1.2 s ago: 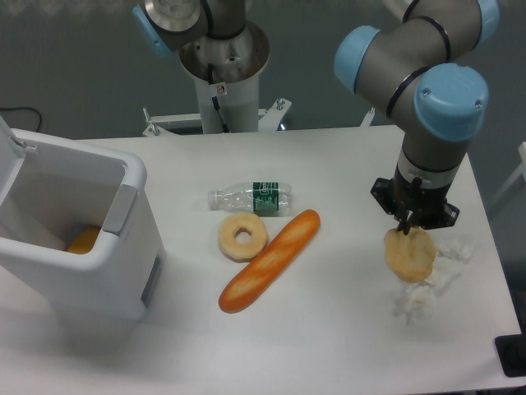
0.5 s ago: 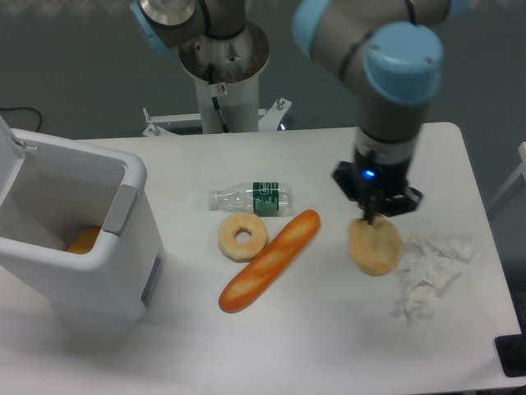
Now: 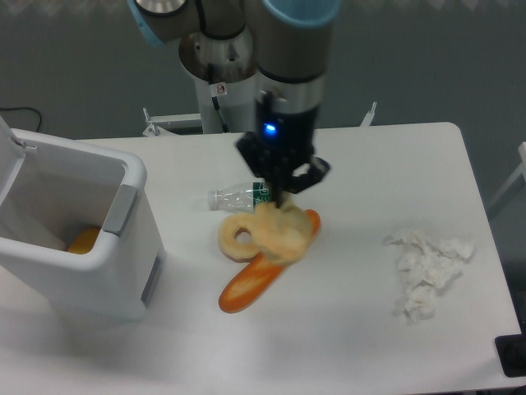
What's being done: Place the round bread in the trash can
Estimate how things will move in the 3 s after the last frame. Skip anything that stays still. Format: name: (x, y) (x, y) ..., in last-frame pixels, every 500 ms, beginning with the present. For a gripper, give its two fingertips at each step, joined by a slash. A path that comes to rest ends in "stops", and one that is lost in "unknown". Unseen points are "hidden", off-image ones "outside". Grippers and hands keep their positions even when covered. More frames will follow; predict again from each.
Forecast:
round bread: (280, 232) (168, 209) (122, 217) (84, 229) (93, 249) stops
gripper: (274, 205)/(274, 205) (165, 181)/(165, 181) (83, 161)/(83, 161) (72, 168)/(31, 131) (189, 186)/(138, 161) (365, 184)/(311, 166) (411, 216)/(365, 191)

